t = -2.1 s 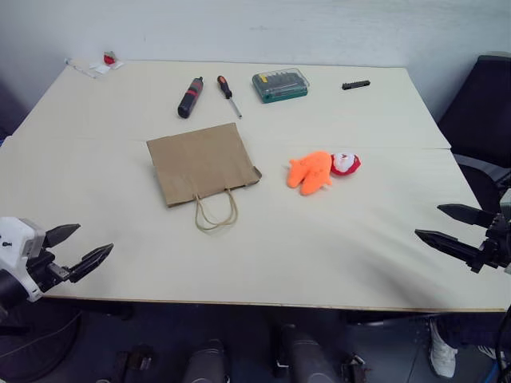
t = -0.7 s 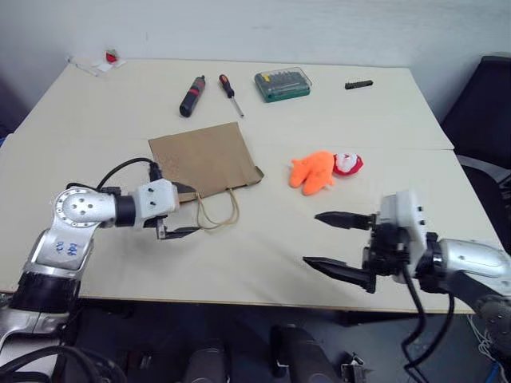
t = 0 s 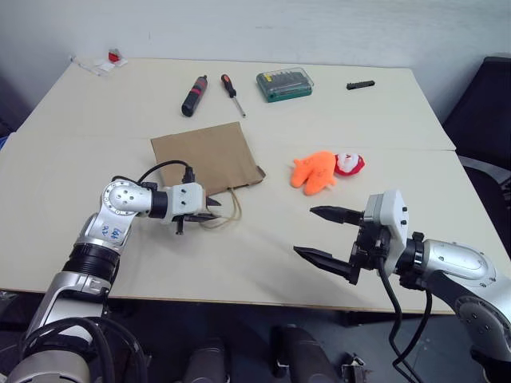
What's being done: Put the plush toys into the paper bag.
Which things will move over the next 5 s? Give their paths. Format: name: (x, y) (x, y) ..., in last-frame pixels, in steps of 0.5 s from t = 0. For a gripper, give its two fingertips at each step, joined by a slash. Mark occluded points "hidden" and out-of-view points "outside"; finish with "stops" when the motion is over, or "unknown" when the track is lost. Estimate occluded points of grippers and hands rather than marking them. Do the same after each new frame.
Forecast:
brown paper bag: (204, 164) (210, 171) (216, 180) (218, 189) (215, 189) (215, 179) (218, 185) stops
orange plush toy: (311, 172) (311, 172) (311, 172) (307, 170) (307, 170) (307, 170) (307, 170) (308, 170) (309, 170) (308, 173) (296, 187)
left gripper: (222, 204)/(221, 216) (230, 174)/(230, 178) (237, 136)/(238, 139) (247, 136)/(248, 139) (253, 139)/(254, 142) (230, 92)/(232, 95) (237, 132)/(238, 135) (231, 139)/(232, 142) (225, 141)/(226, 144) (224, 138)/(225, 142) (233, 136)/(234, 140)
right gripper: (309, 209)/(293, 248) (277, 198)/(267, 220) (234, 186)/(232, 188) (214, 197)/(210, 205) (196, 192)/(192, 204) (203, 184)/(198, 197) (229, 195)/(223, 199) (293, 185)/(278, 185) (326, 171)/(305, 170) (321, 166)/(304, 173) (297, 182)/(290, 189)

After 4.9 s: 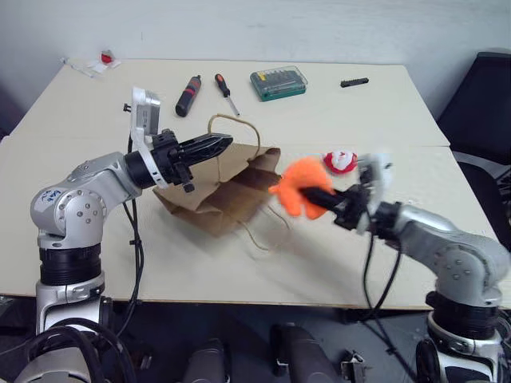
brown paper bag: (218, 187) (214, 183) (210, 179) (213, 183) (208, 184) (209, 184) (209, 183) (212, 183) (214, 184) (209, 185) (215, 184)
orange plush toy: (303, 188) (268, 184) (233, 180) (236, 188) (228, 191) (228, 193) (227, 194) (232, 192) (236, 189) (232, 190) (236, 189)
red and white Santa plush toy: (341, 162) (341, 162) (341, 162) (343, 162) (337, 161) (289, 168) (232, 176) (223, 186) (220, 192) stops
left gripper: (232, 136)/(233, 140) (235, 136)/(236, 140) (237, 136)/(238, 140) (223, 128)/(224, 131) (224, 128)/(224, 132) (226, 130)/(227, 133) stops
right gripper: (305, 184)/(299, 190) (264, 177)/(257, 185) (224, 171)/(216, 180) (348, 173)/(323, 187) (343, 151)/(329, 151) (283, 159)/(275, 162) (221, 168)/(214, 174) (248, 174)/(235, 182) (285, 176)/(264, 188) (275, 210)/(272, 212) (279, 195)/(276, 198)

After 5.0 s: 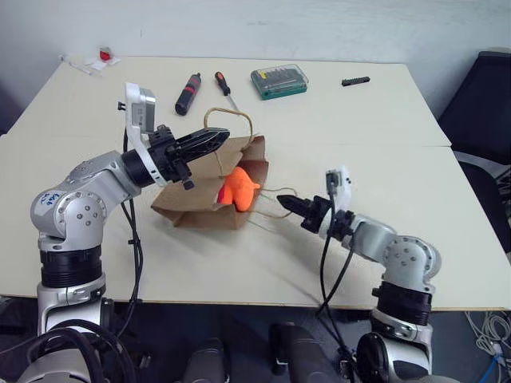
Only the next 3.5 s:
brown paper bag: (215, 184) (264, 169) (264, 170) (265, 171) (268, 171) (283, 180) (309, 203) (316, 215)
orange plush toy: (236, 189) (267, 169) (267, 172) (267, 172) (267, 173) hidden hidden hidden
left gripper: (229, 130)/(230, 133) (232, 109)/(233, 112) (217, 122)/(227, 130) (230, 167)/(248, 190) (240, 181)/(262, 206) (253, 182)/(266, 195) (270, 198)/(273, 201) (275, 207)/(277, 211)
right gripper: (279, 195)/(276, 198) (302, 114)/(299, 117) (313, 136)/(304, 144) (312, 173)/(301, 186) (280, 197)/(274, 204) (296, 205)/(292, 211) (376, 222)/(361, 240) (421, 225)/(393, 255)

